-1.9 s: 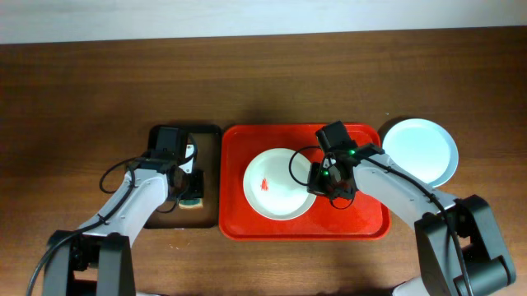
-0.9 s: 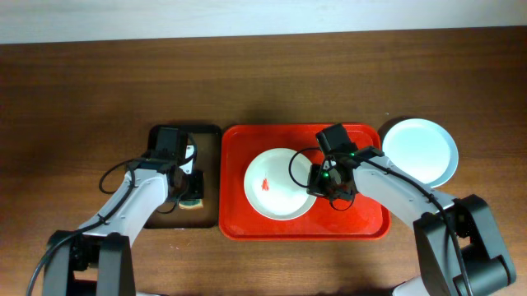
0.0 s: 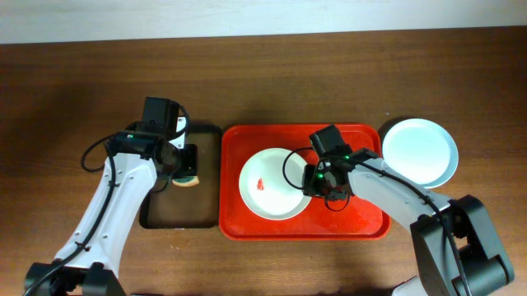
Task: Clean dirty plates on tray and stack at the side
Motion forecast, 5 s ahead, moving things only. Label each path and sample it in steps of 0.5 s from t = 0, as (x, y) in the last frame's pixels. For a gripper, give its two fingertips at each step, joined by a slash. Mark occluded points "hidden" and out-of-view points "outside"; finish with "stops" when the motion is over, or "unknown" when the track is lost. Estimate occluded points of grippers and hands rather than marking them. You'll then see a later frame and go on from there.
white plate: (275, 183) (272, 183) (270, 184) (267, 185) stops
green and yellow sponge: (186, 168) (186, 168) (206, 167) (230, 171) (248, 179) (249, 173) (252, 167) (260, 173) (259, 175) (254, 177) (254, 186)
robot's left gripper: (185, 167)/(185, 167) (186, 167)/(186, 167) (183, 168)/(183, 168) (243, 176)/(243, 176) (247, 181)/(247, 181) (260, 184)/(260, 184) (251, 180)/(251, 180) (270, 188)/(270, 188) (246, 185)/(246, 185) (266, 183)/(266, 183) (255, 189)/(255, 189)
robot's right gripper: (305, 189)/(316, 191) (305, 187)/(312, 188) (306, 188)/(306, 188) (301, 190)/(301, 190) stops

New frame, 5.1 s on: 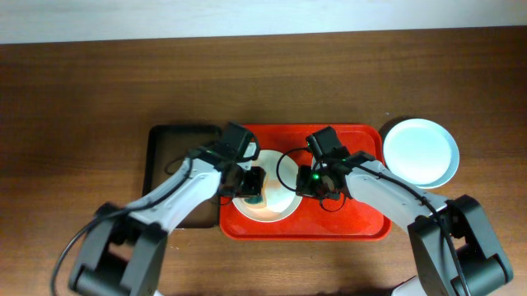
white plate: (265, 186) (265, 186) (265, 186) (265, 186) (265, 186) (265, 186) (265, 186) (265, 186) (260, 166) (255, 146) (241, 128)
green and yellow sponge: (254, 188) (181, 177) (195, 180) (203, 184) (207, 186) (205, 189) (190, 191) stops
robot's left gripper: (256, 190)/(256, 190) (180, 176)/(180, 176) (190, 178)/(190, 178) (206, 185)/(206, 185) (211, 188)/(211, 188) (205, 189)/(205, 189) (180, 193)/(197, 190) (115, 165)/(157, 148) (109, 167)/(152, 149) stops
robot's right gripper: (302, 190)/(302, 190) (302, 190)/(302, 190) (302, 190)/(302, 190) (301, 190)/(302, 190) (301, 190)/(302, 190) (298, 189)/(304, 190) (299, 189)/(309, 190) (298, 188)/(310, 190) (301, 188)/(302, 188) (305, 175)/(305, 175) (263, 136)/(264, 136)

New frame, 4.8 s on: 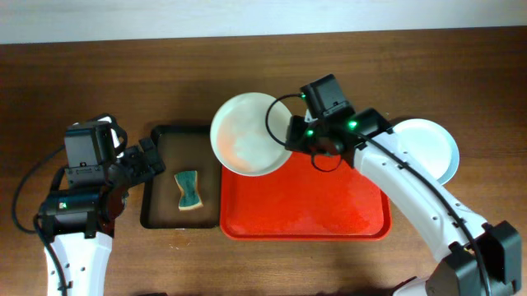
white plate: (252, 134) (225, 118) (198, 102) (183, 91) (187, 89) (250, 109) (375, 146) (422, 164) stops
robot's right gripper: (292, 139)/(292, 139) (240, 137)/(240, 137) (229, 94)/(229, 94) (210, 76)/(210, 76) (205, 74)/(205, 73) (273, 121)/(274, 121) (429, 153)/(429, 153) (455, 187)/(459, 192) (436, 189)/(460, 209) (429, 168)/(453, 190) (446, 214)/(448, 216)

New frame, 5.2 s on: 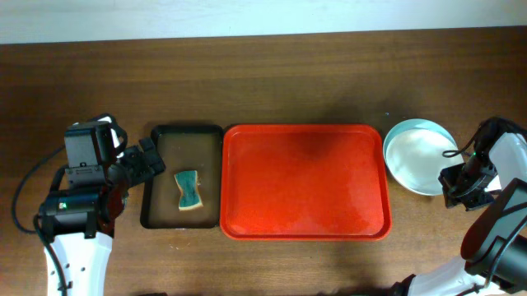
white plate: (424, 162) (425, 161) (422, 160) (421, 154) stops
robot's right gripper: (448, 208)/(448, 208) (431, 231)/(439, 239) (445, 197)/(445, 197) (429, 195)/(429, 195) (402, 175)/(429, 194) (401, 174)/(430, 194) (376, 178)/(411, 185) (364, 171)/(418, 136) (370, 185)/(424, 163) (352, 182)/(397, 165) (344, 189)/(386, 172)

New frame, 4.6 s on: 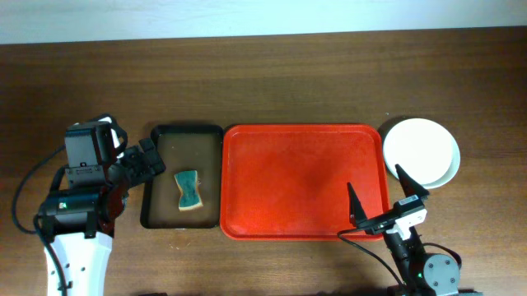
robot's left gripper: (109, 168)/(153, 150) (109, 168)/(153, 150) (109, 168)/(153, 150) (109, 168)/(153, 150) (107, 168)/(151, 149) (71, 203)/(125, 188) (72, 189)/(131, 200) (121, 175)/(167, 178) (141, 186)/(185, 188) stops
robot's right gripper: (351, 183)/(395, 166) (347, 189)/(388, 175) (351, 187)/(394, 175) stops

